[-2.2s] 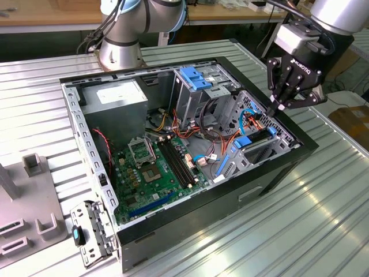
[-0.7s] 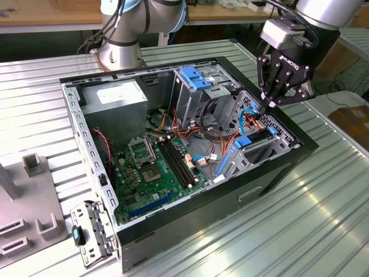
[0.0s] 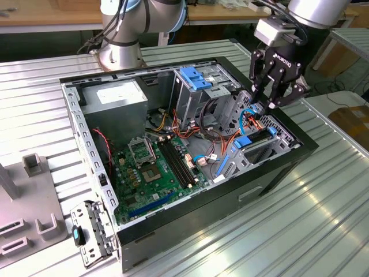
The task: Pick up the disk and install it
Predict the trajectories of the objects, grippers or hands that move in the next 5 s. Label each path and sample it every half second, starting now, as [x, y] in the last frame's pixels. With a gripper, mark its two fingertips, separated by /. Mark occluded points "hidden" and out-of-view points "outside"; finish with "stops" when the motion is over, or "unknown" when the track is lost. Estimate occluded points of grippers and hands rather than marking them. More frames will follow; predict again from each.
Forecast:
gripper: [255, 103]/[265, 112] [254, 108]/[267, 120] [260, 115]/[262, 117] [259, 115]/[261, 117] [264, 120]/[266, 122] [263, 124]/[265, 126] [262, 126]/[264, 128] stops

